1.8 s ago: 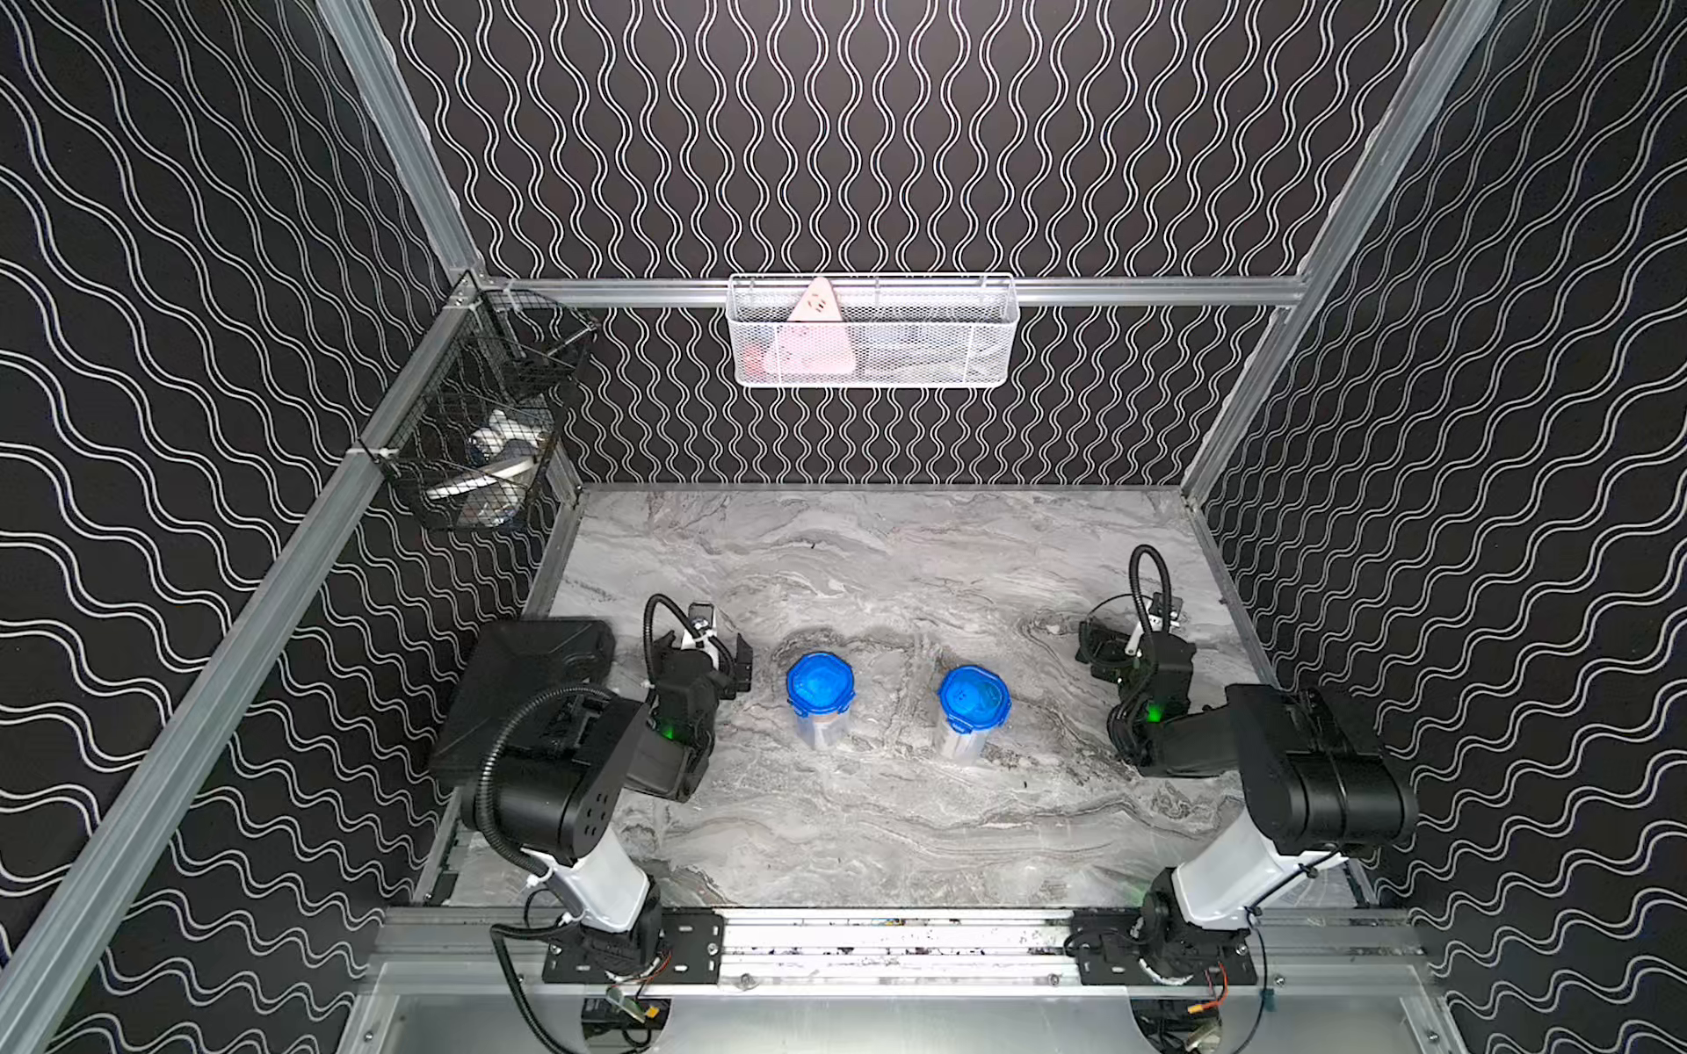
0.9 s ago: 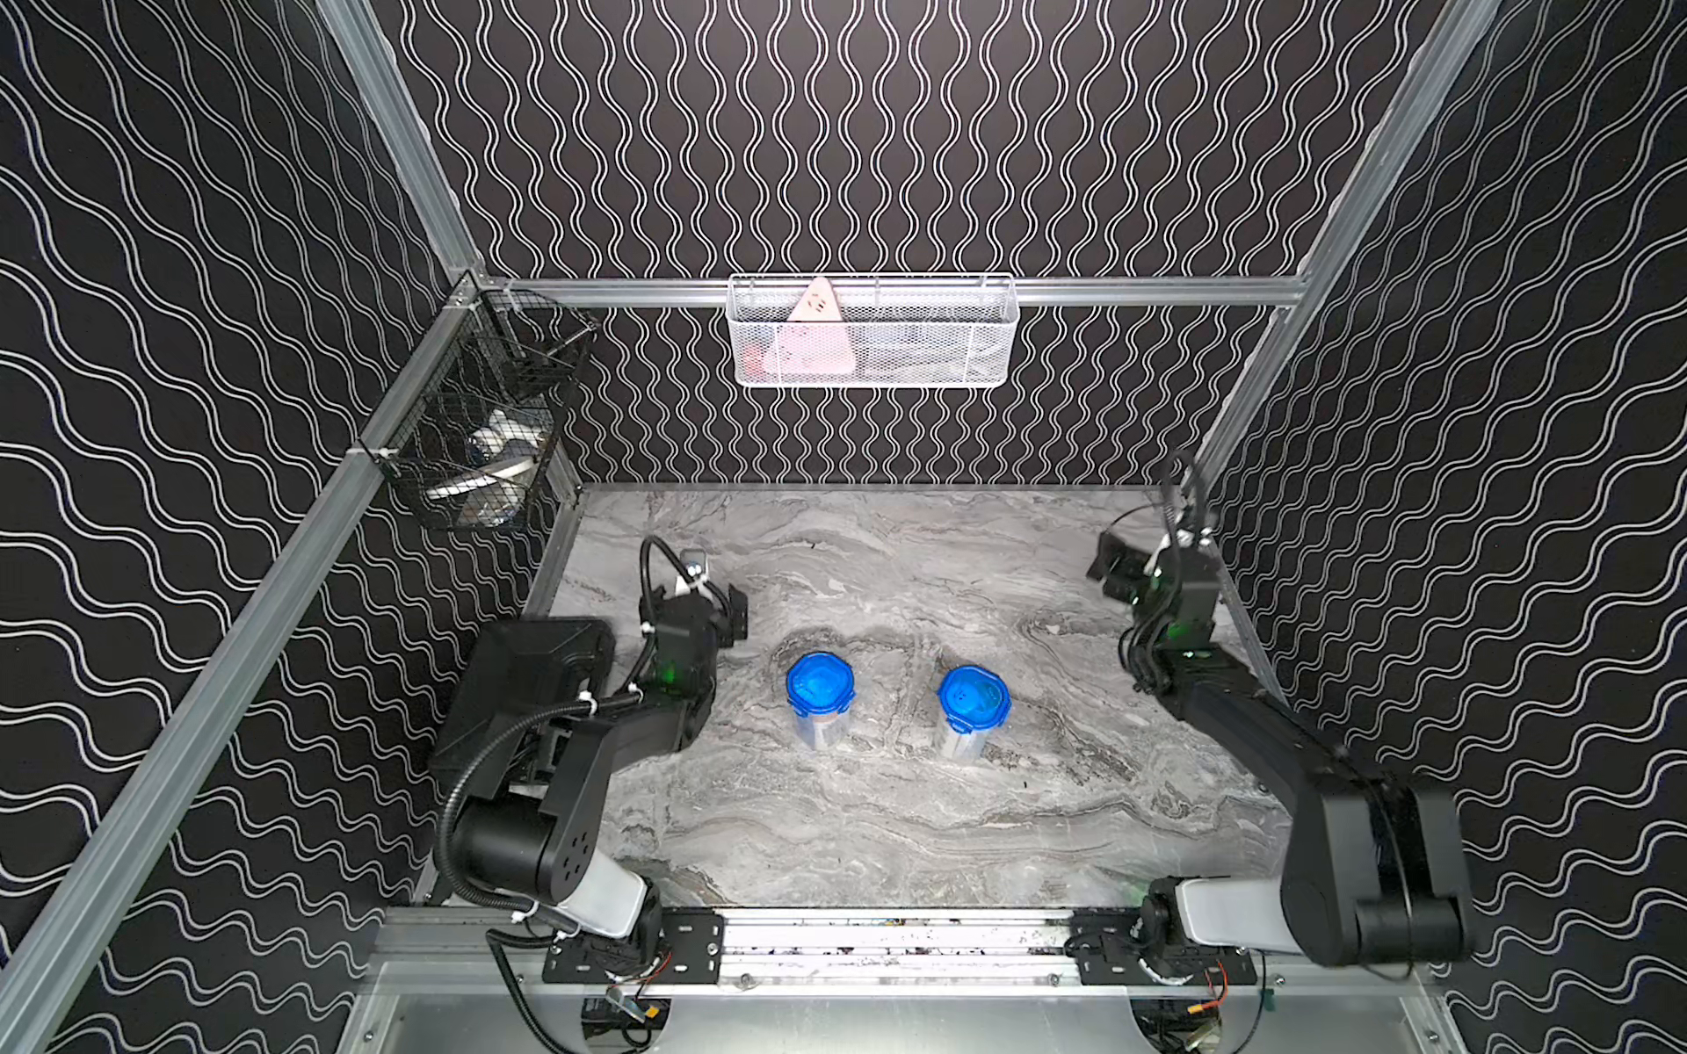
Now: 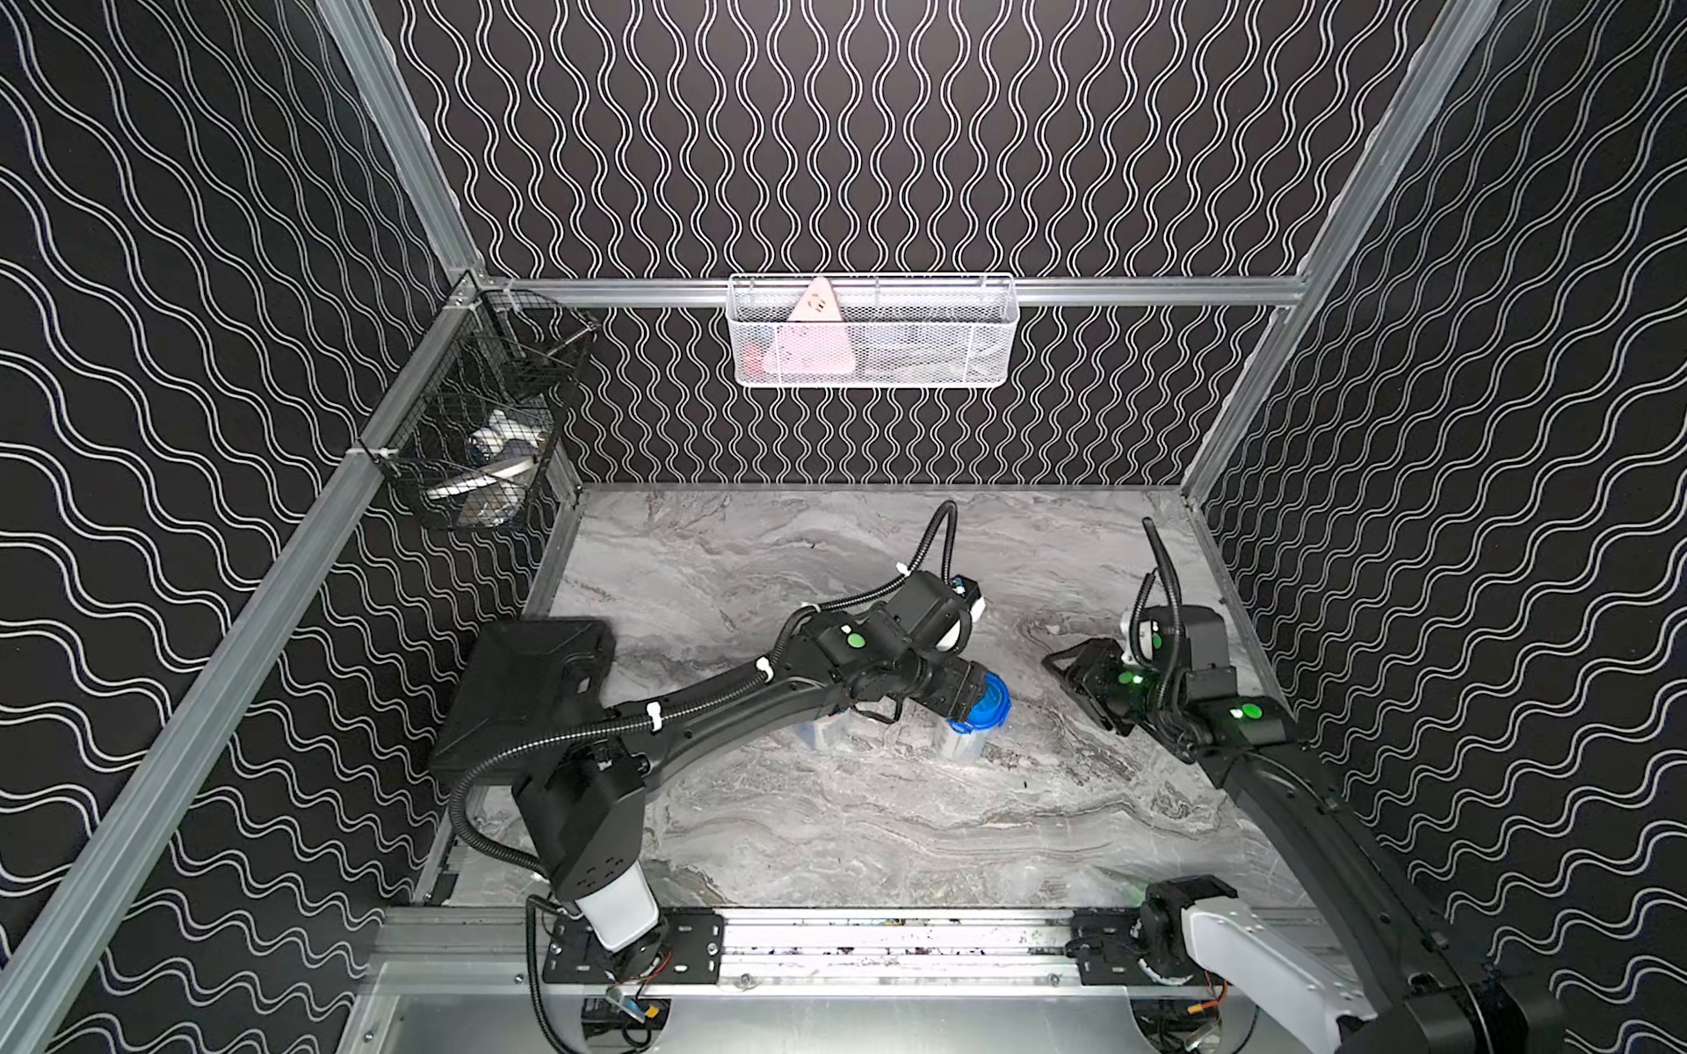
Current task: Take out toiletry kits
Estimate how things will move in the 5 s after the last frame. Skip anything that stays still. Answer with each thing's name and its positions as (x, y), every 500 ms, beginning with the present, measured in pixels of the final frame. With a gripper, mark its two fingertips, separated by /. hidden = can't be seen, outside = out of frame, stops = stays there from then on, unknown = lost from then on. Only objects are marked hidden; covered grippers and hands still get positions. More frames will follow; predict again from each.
clear toiletry jar with blue lid: (973, 711) (973, 711) (970, 709) (971, 711) (972, 714) (982, 726) (993, 741) (1004, 756) (1021, 771) stops
robot's left gripper: (941, 671)/(984, 693) (945, 680)/(988, 701) (947, 672)/(986, 688) (942, 674)/(981, 687) (945, 677)/(984, 687) (915, 690)/(952, 697) (876, 720)/(919, 732) (935, 791)/(966, 807) (943, 790)/(964, 798) (946, 752)/(968, 759) (997, 830)/(1007, 835)
robot's right gripper: (1044, 659)/(1061, 682) (1022, 686)/(1031, 706) (1004, 697)/(1010, 718) (985, 708)/(990, 723) (994, 710)/(998, 720) (1005, 694)/(1011, 705) (1017, 699)/(1037, 719) (1029, 725)/(1072, 754) (1015, 711)/(1034, 723) (1033, 729)/(1063, 749) (1048, 734)/(1076, 755)

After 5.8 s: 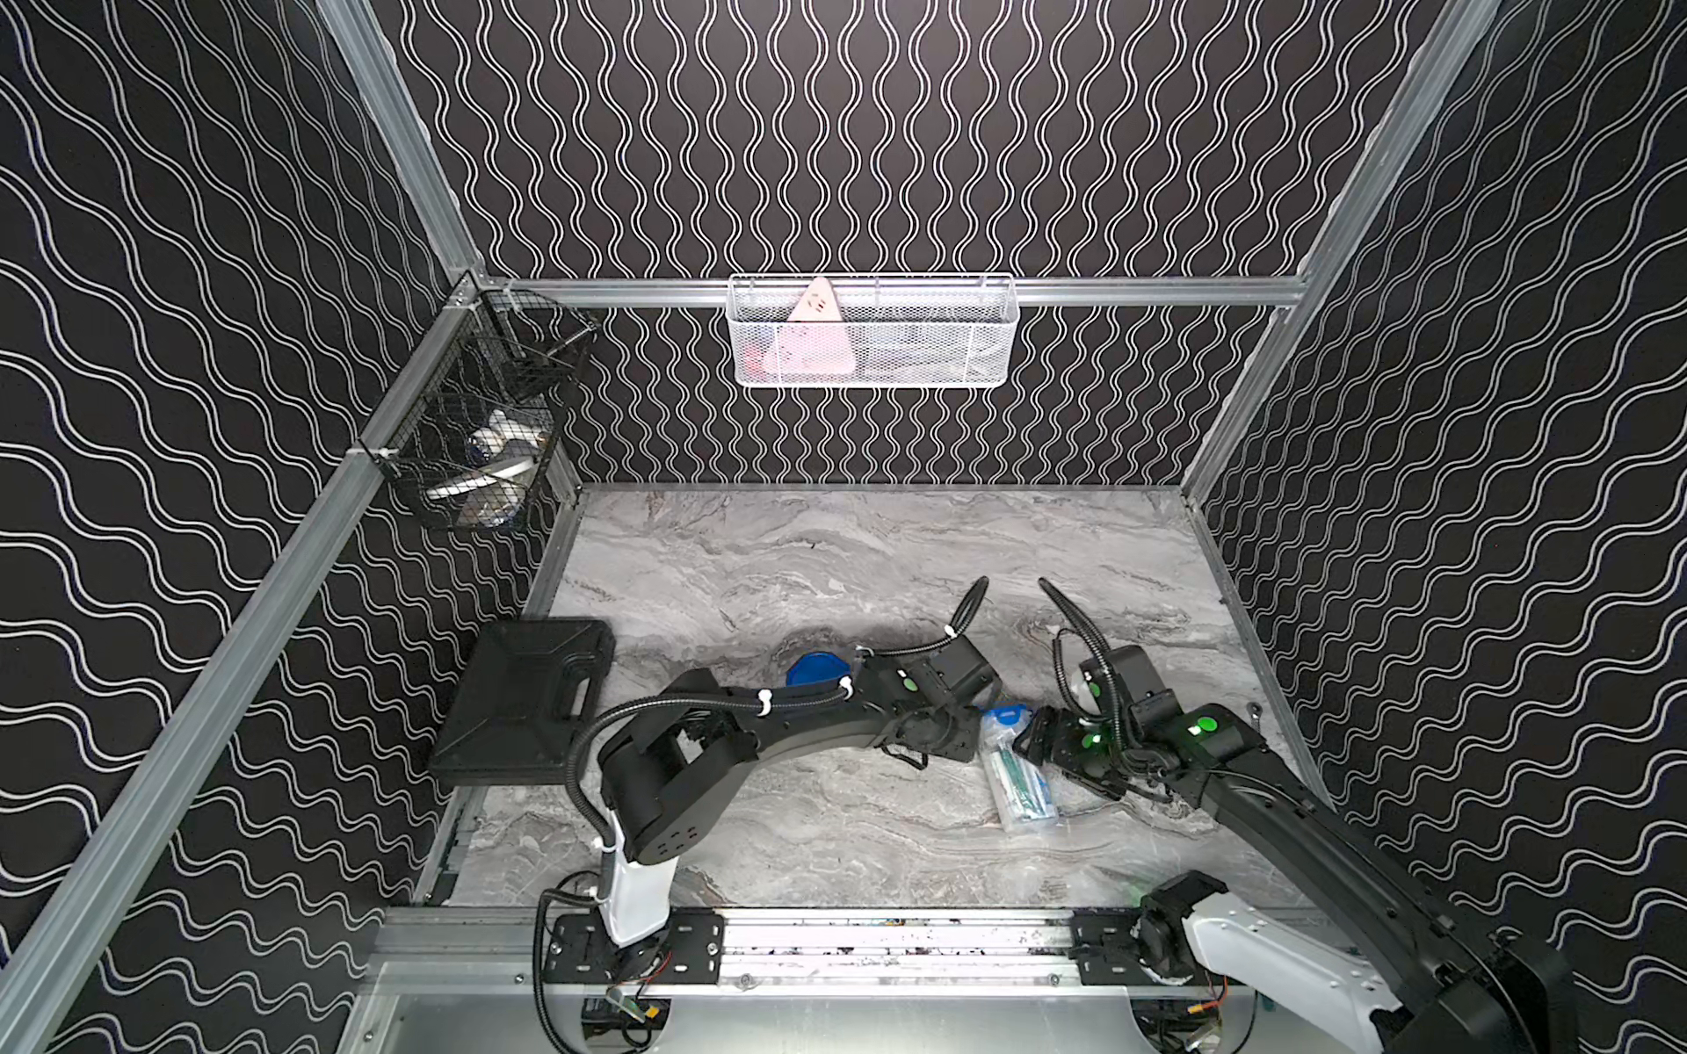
clear toiletry jar with blue lid: (1015, 764) (1011, 752) (1002, 731) (996, 723) (989, 712) (984, 704) (986, 705) (990, 704) (996, 697) (987, 713) (994, 719)
robot's left gripper: (943, 735)/(970, 741) (929, 727)/(960, 737) (933, 695)/(977, 710) (932, 671)/(973, 683) (950, 661)/(965, 664) (899, 660)/(909, 663) (902, 637)/(927, 641) (893, 649)/(924, 653) (884, 656)/(919, 660) (892, 658)/(926, 663) (899, 660)/(932, 664)
robot's right gripper: (1014, 746)/(1061, 769) (991, 768)/(1030, 781) (984, 756)/(1013, 767) (981, 750)/(1012, 762) (981, 730)/(1013, 742) (1001, 737)/(1023, 748) (981, 723)/(1043, 745) (962, 724)/(1011, 736) (972, 718)/(1000, 730) (970, 727)/(1013, 746) (987, 735)/(1044, 755)

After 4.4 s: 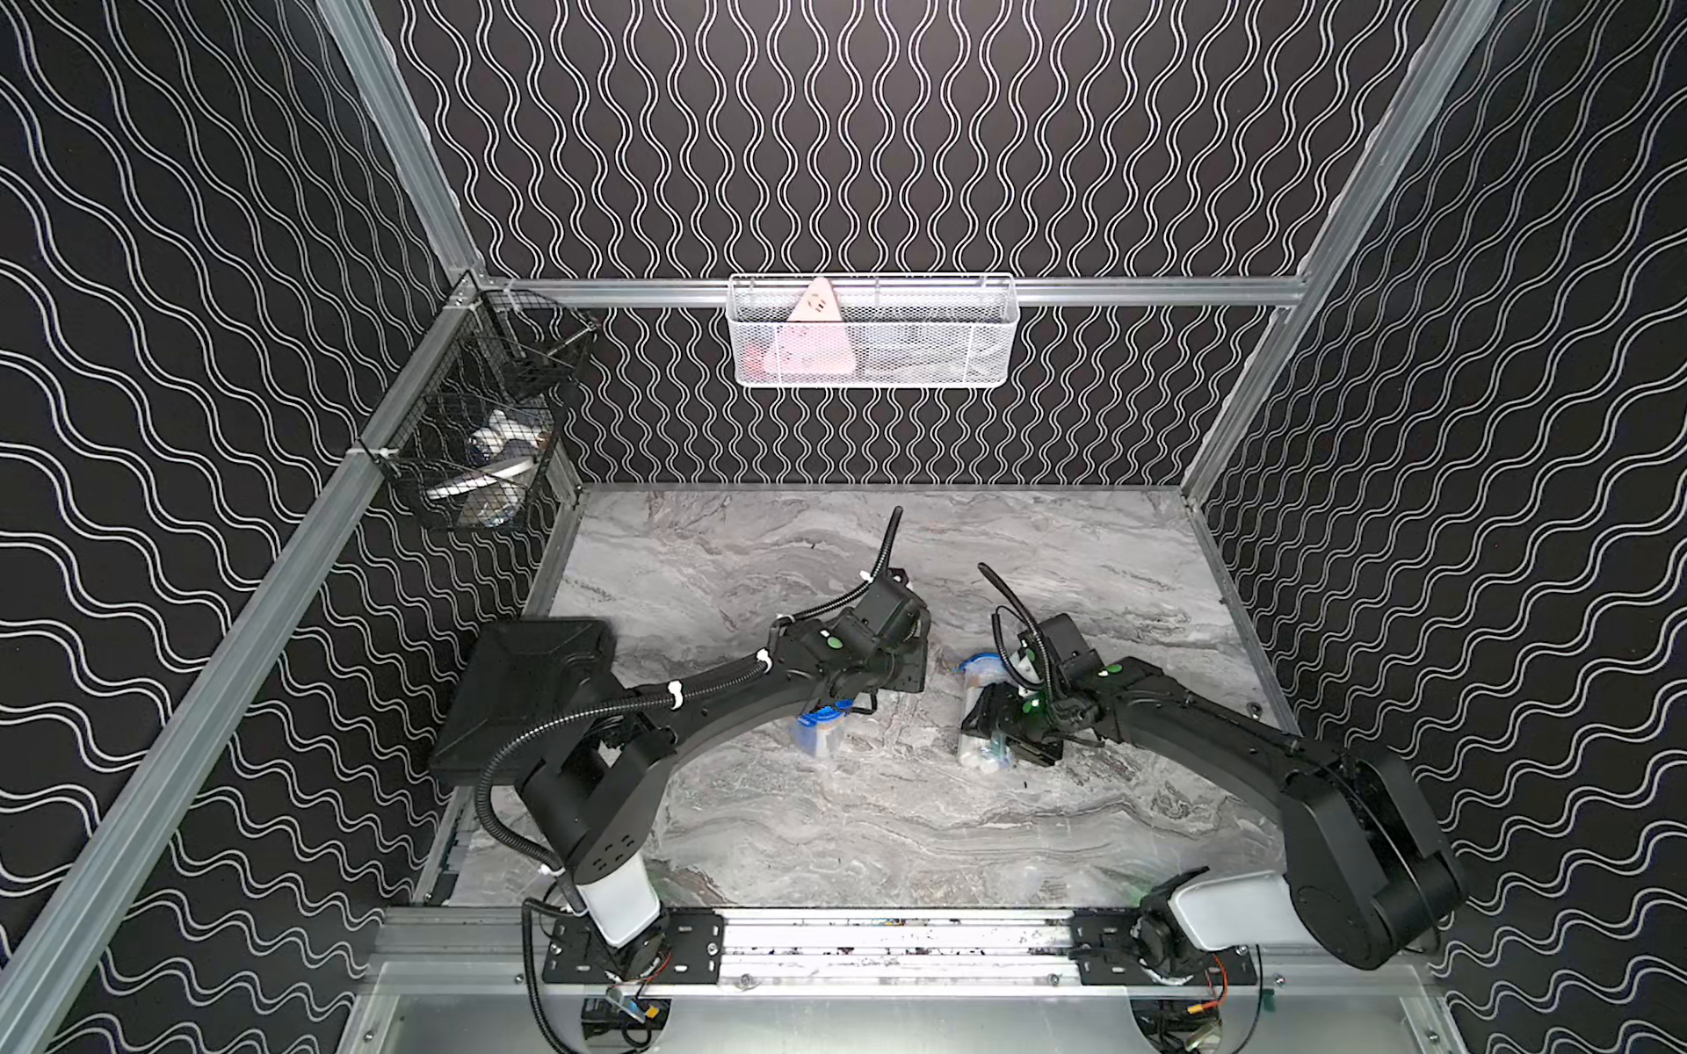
clear toiletry jar with blue lid: (986, 711) (992, 718) (992, 715) (1016, 697) stops
robot's left gripper: (892, 658)/(925, 662) (894, 659)/(927, 663) (908, 656)/(941, 660) (893, 635)/(927, 638) (844, 646)/(881, 646) (874, 653)/(909, 655) (926, 640)/(960, 646) (939, 647)/(978, 664) (974, 640)/(1015, 663) (945, 624)/(978, 641) (934, 623)/(974, 639)
robot's right gripper: (963, 728)/(1000, 747) (994, 731)/(1053, 750) (966, 733)/(1015, 749) (1001, 713)/(1036, 715) (960, 712)/(1020, 712) (1013, 707)/(1060, 742) (988, 713)/(1029, 737) stops

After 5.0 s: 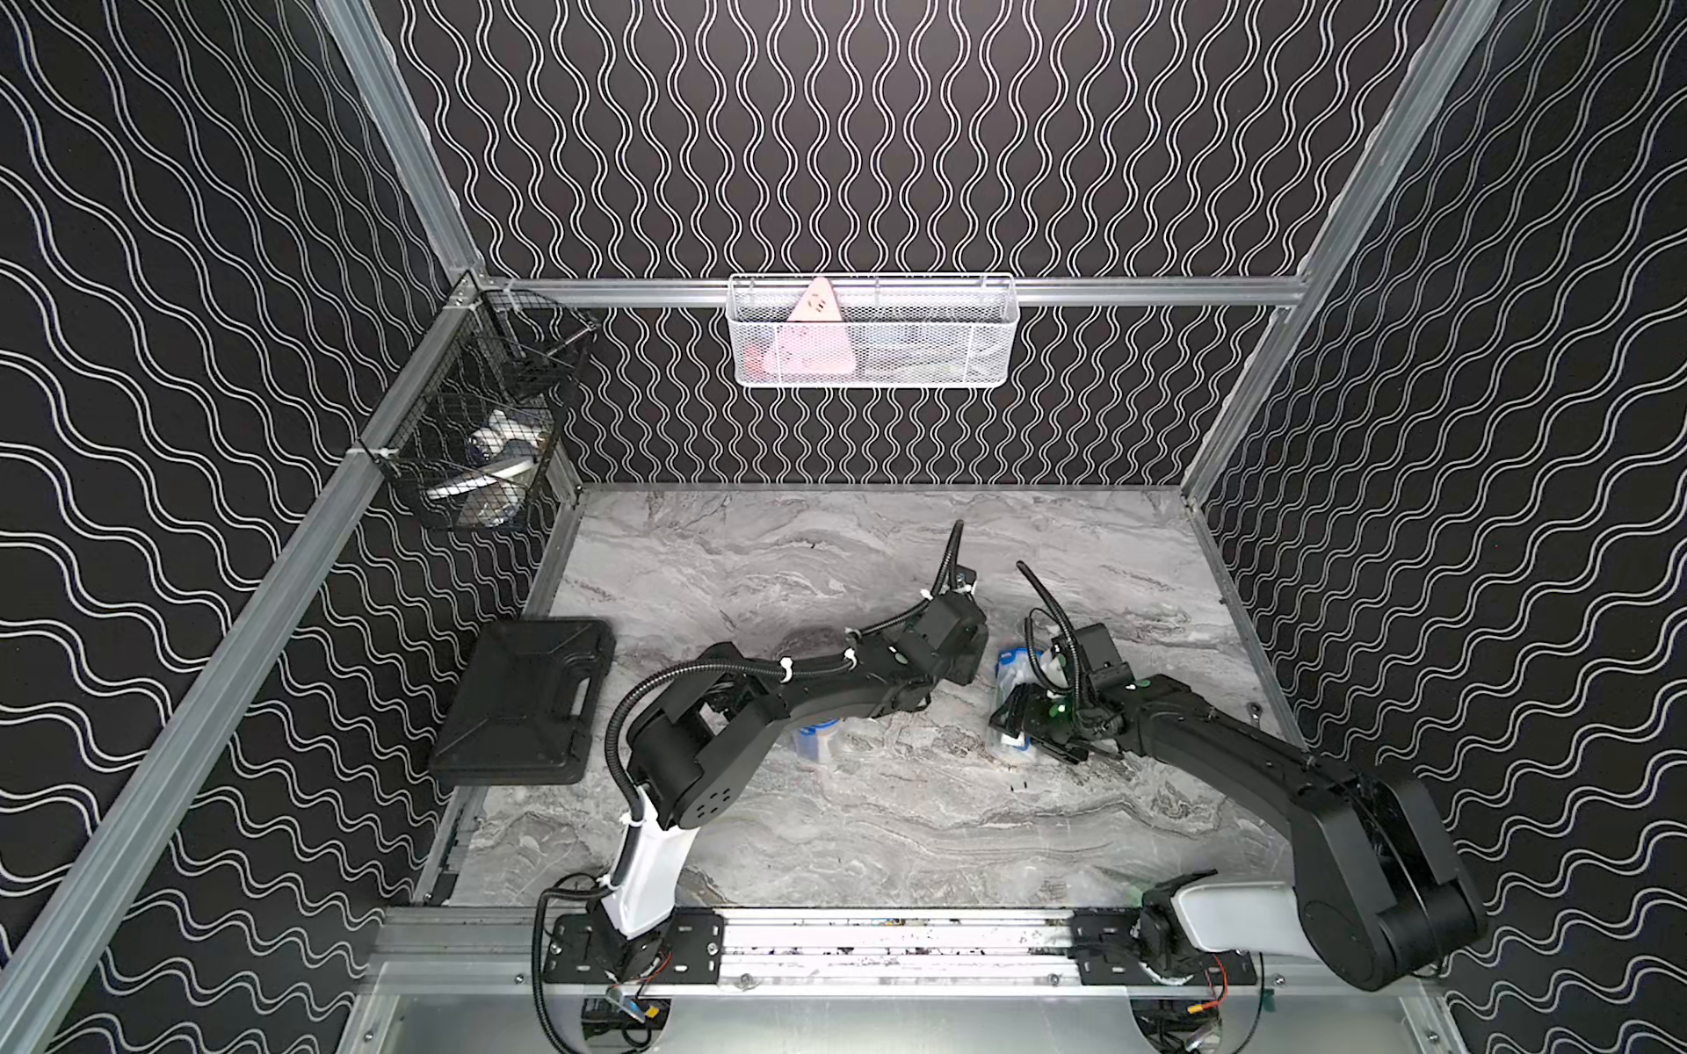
robot's left gripper: (934, 623)/(974, 639) (943, 627)/(985, 637) (948, 668)/(988, 693) (944, 666)/(983, 690) (965, 650)/(1002, 671) (902, 632)/(937, 646) (890, 643)/(930, 649) (878, 652)/(919, 656) stops
robot's right gripper: (995, 724)/(1029, 741) (989, 723)/(1026, 736) (987, 750)/(1025, 761) (979, 748)/(1018, 759) (987, 745)/(1026, 757) (989, 753)/(1028, 767) (979, 721)/(1037, 731) (994, 696)/(1036, 732) (983, 691)/(1019, 725) (982, 693)/(1021, 698) (993, 696)/(1056, 706)

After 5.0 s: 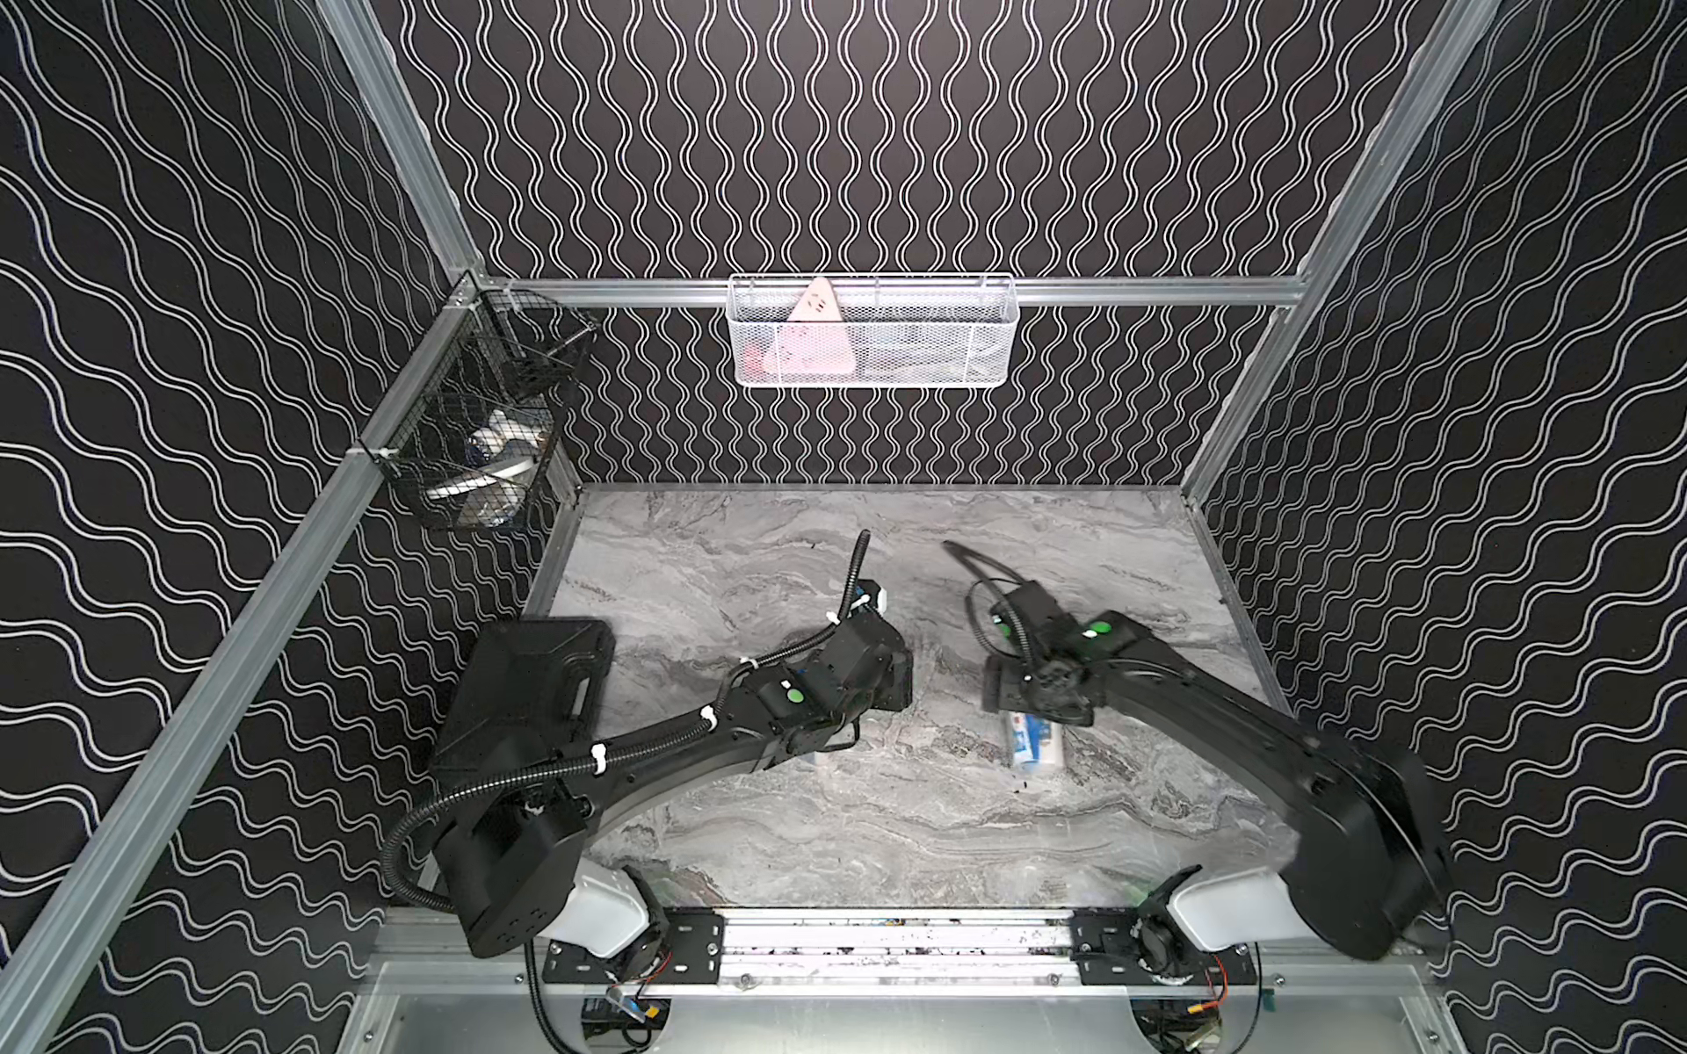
robot's left gripper: (870, 657)/(911, 661) (908, 656)/(947, 664) (904, 662)/(943, 670) (905, 664)/(943, 672) (903, 663)/(942, 671) (900, 662)/(940, 670) (884, 653)/(924, 658) (889, 657)/(930, 661) (925, 679)/(976, 693) (945, 683)/(998, 711) (952, 658)/(1004, 681)
robot's right gripper: (993, 696)/(1056, 706) (1025, 709)/(1071, 743) (1021, 685)/(1085, 710) (1018, 692)/(1087, 717) (1021, 719)/(1075, 740) (983, 694)/(1031, 717) (978, 667)/(1048, 679) (1009, 704)/(1072, 722) (1004, 728)/(1046, 740) stops

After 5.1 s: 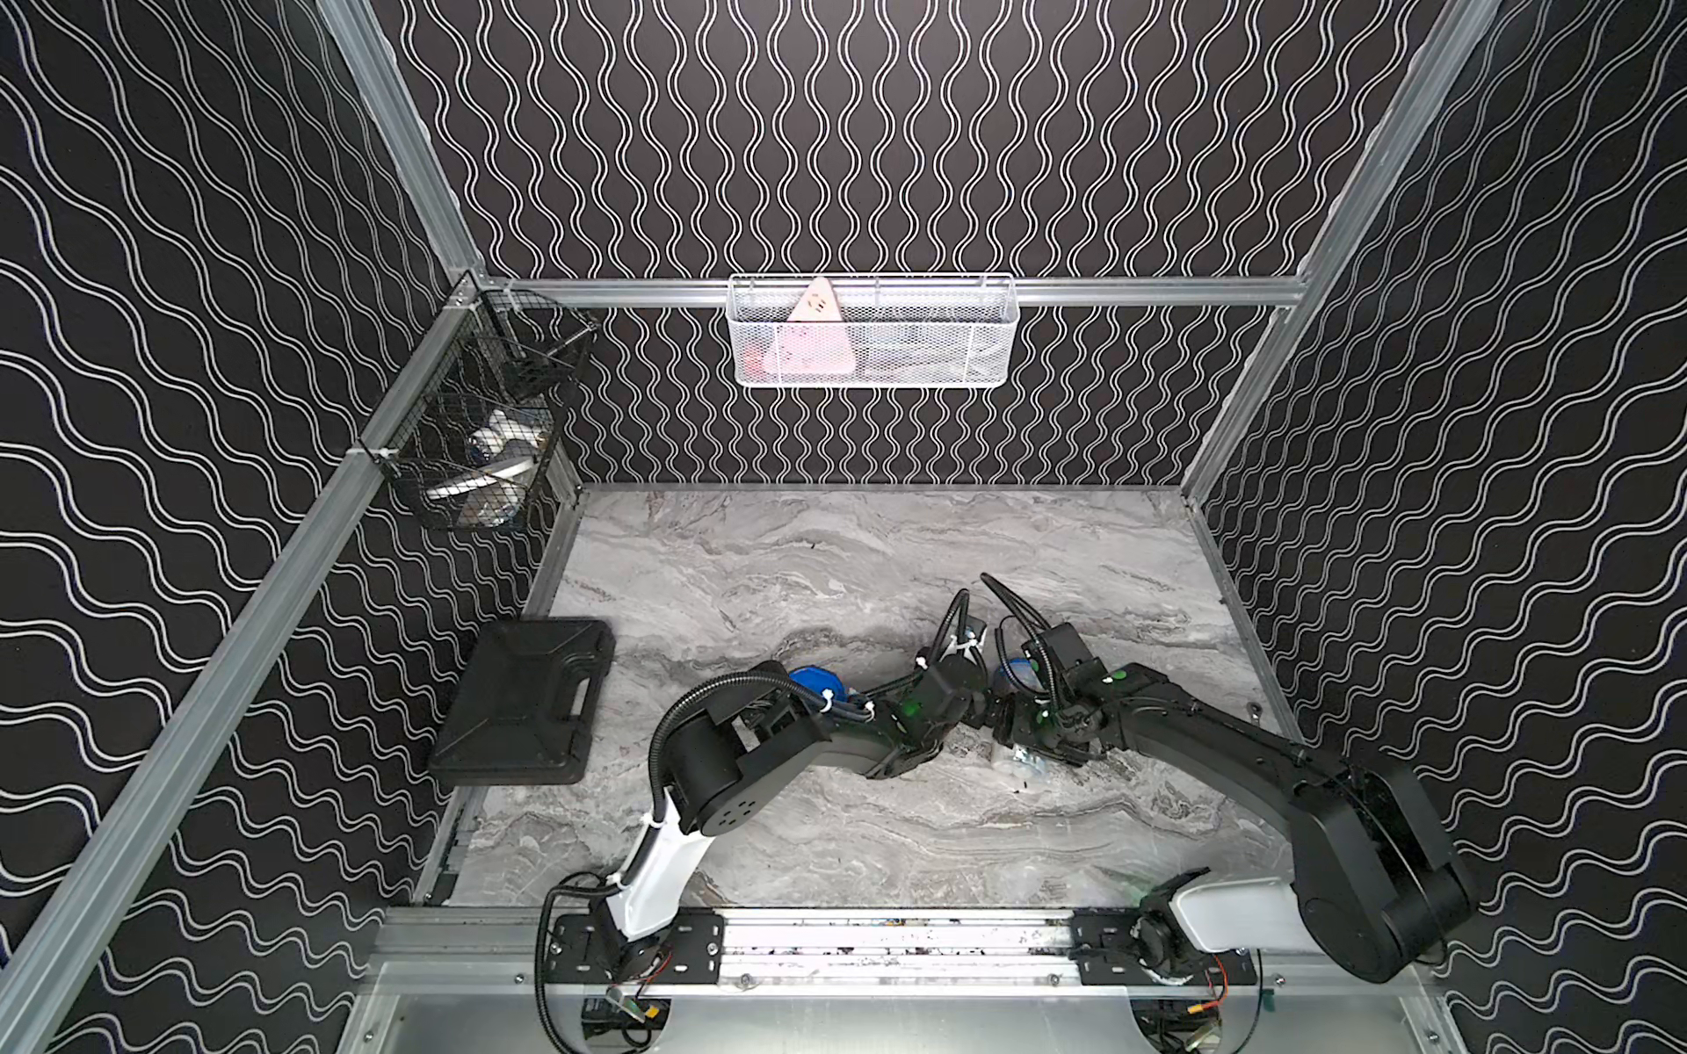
clear toiletry jar with blue lid: (1028, 711) (1015, 698) (1017, 713) (1017, 713) (1015, 708) (1017, 706) (1031, 717) (986, 706) (994, 690) (984, 681) (981, 675)
robot's left gripper: (952, 652)/(1002, 674) (938, 639)/(984, 653) (905, 615)/(951, 621) (907, 611)/(957, 615) (853, 634)/(907, 634) (843, 646)/(897, 646) (851, 650)/(905, 649) (861, 647)/(915, 646) (888, 653)/(941, 655) (914, 637)/(967, 650) (895, 637)/(949, 645)
robot's right gripper: (995, 737)/(1036, 749) (987, 717)/(1026, 731) (993, 739)/(1034, 751) (988, 714)/(1051, 731) (978, 689)/(1050, 695) (987, 713)/(1041, 711) (1014, 730)/(1060, 731) (960, 718)/(1000, 722) (975, 696)/(1005, 708) stops

